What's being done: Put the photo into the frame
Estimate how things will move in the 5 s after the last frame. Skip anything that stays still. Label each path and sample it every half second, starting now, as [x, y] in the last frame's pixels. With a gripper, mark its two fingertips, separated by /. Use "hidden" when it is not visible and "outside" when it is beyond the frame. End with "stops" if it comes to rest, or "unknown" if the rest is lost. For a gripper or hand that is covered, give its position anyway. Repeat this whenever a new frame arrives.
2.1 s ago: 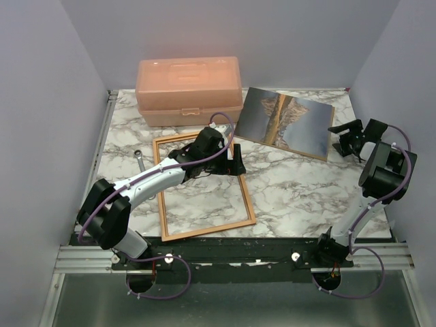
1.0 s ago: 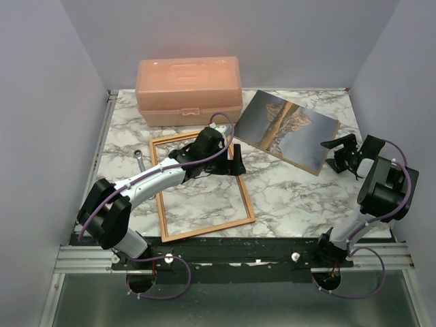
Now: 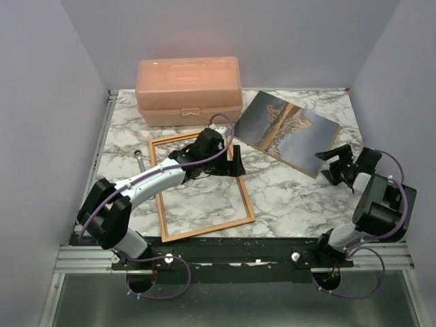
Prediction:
robot's left gripper: [224, 170]/[244, 172] [224, 170]/[244, 172] [224, 170]/[244, 172] [224, 171]/[244, 172] [224, 171]/[244, 173] [224, 171]/[244, 173] [224, 171]/[244, 173] [223, 168]/[243, 170] [219, 167]/[240, 168] [221, 162]/[243, 164] [224, 160]/[245, 164]
robot's right gripper: [317, 155]/[322, 171] [315, 158]/[320, 174] [319, 161]/[325, 178] [319, 160]/[322, 170] [321, 160]/[322, 165] [315, 164]/[315, 166] [317, 158]/[317, 158] [315, 162]/[315, 162] [314, 156]/[317, 171] [329, 120]/[335, 137] [331, 105]/[342, 120]

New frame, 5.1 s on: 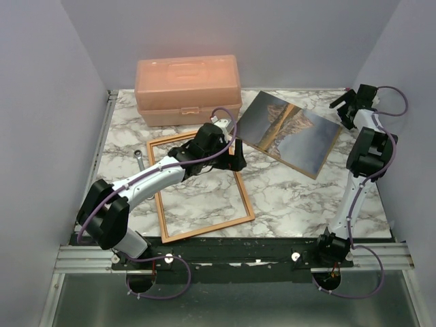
robot's right gripper: [331, 107]/[341, 122] [325, 105]/[334, 119] [322, 110]/[330, 125] [318, 127]/[326, 143] [313, 146]/[323, 162] [303, 171]/[314, 187] [295, 177]/[300, 189] [294, 174]/[297, 185] [294, 167]/[295, 178] [293, 157]/[292, 166] [294, 161]/[294, 164]

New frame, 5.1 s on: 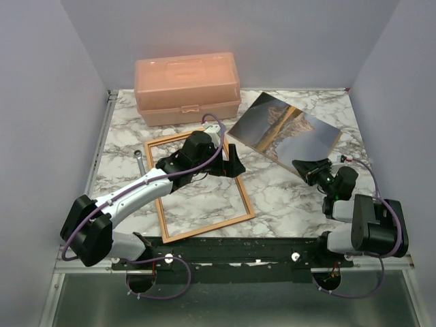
clear plastic sheet: [272, 185] [272, 185] [272, 185] [272, 185] [272, 185] [272, 185] [272, 185] [272, 185] [272, 185] [267, 183] [260, 181]
robot's left gripper: [225, 166]/[245, 169] [214, 165]/[234, 168] [203, 179]/[224, 179] [202, 185]/[224, 181] [207, 190]/[223, 183] [219, 180]/[234, 173] [223, 176]/[238, 170] [223, 179]/[238, 173] [224, 179]/[239, 173] [227, 177]/[242, 172] [223, 181]/[236, 176]
robot's right gripper: [294, 161]/[294, 162] [303, 155]/[303, 155] [296, 168]/[296, 168] [286, 189]/[287, 198] [282, 195]/[288, 212] [292, 173]/[302, 189] [298, 144]/[313, 158] [294, 149]/[309, 162] [297, 149]/[313, 162] [285, 154]/[298, 166] [277, 162]/[287, 174]

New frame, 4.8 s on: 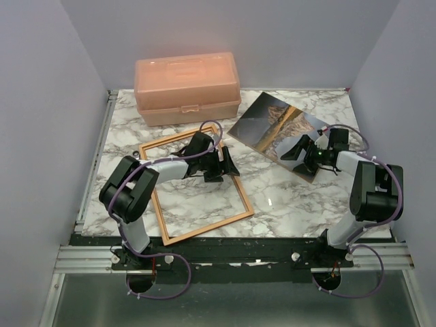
clear plastic sheet: [262, 181] [255, 180] [252, 180] [251, 180] [250, 179] [245, 177] [239, 178] [237, 178] [235, 178] [238, 162] [261, 146]
robot's left gripper: [224, 179]/[239, 173] [217, 183]/[230, 178] [212, 181]/[224, 175] [218, 178]/[226, 172] [224, 173]/[225, 173] [219, 171]/[219, 171] [193, 185]/[199, 183] [178, 185]/[195, 180] [178, 185]/[195, 179] [180, 188]/[196, 182] [198, 190]/[214, 184]
robot's right gripper: [281, 158]/[292, 169] [272, 168]/[281, 180] [271, 169]/[277, 182] [271, 171]/[277, 183] [272, 167]/[279, 180] [275, 161]/[285, 172] [268, 170]/[279, 181] [262, 171]/[271, 181] [255, 176]/[258, 181] [262, 163]/[262, 163] [292, 126]/[292, 126]

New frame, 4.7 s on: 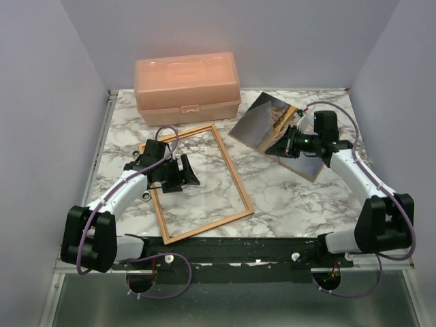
landscape photo: [286, 136] [286, 136] [286, 136] [288, 136] [292, 136] [292, 136] [292, 136] [292, 136] [298, 133] [302, 132] [305, 131]
wooden picture frame: [193, 181] [193, 181] [195, 181] [203, 183] [211, 192] [211, 193] [211, 193] [211, 193] [222, 187] [228, 186] [232, 186]
clear plastic sheet: [240, 155] [271, 141] [299, 129] [305, 128] [308, 130] [307, 131] [302, 133] [297, 135] [291, 139] [279, 130] [265, 120]
robot's left gripper: [183, 188]/[199, 182] [211, 188]/[227, 183] [234, 185]/[247, 183] [248, 191]/[252, 191] [257, 202]/[260, 202] [237, 198]/[252, 199] [181, 173]/[198, 166] [161, 188]/[175, 182] [175, 176]/[179, 175] [183, 173]/[199, 172] [175, 178]/[192, 175]
robot's right gripper: [268, 150]/[268, 151] [303, 123]/[303, 123] [310, 126]/[311, 126] [318, 123]/[318, 123] [320, 123]/[320, 123] [319, 123]/[319, 123] [309, 130]/[309, 130] [305, 130]/[305, 130] [305, 129]/[305, 129] [298, 129]/[298, 129] [285, 123]/[285, 123]

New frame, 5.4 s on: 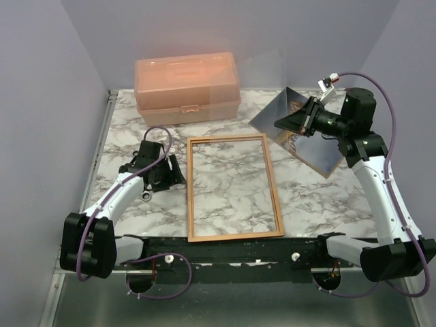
clear plastic sheet: [248, 124] [243, 147] [238, 159] [235, 168] [232, 172] [230, 177] [230, 179] [230, 180] [230, 182] stops
robot's left gripper: [170, 186]/[185, 181] [175, 187]/[185, 182] [179, 189]/[186, 186] [184, 190]/[189, 188] stops
robot's right gripper: [276, 123]/[276, 123] [269, 135]/[269, 135] [266, 142]/[266, 142] [262, 148]/[262, 148] [254, 154]/[254, 154] [251, 156]/[251, 156] [251, 158]/[251, 158] [252, 157]/[252, 157] [252, 161]/[252, 161] [253, 164]/[253, 164] [253, 165]/[253, 165]

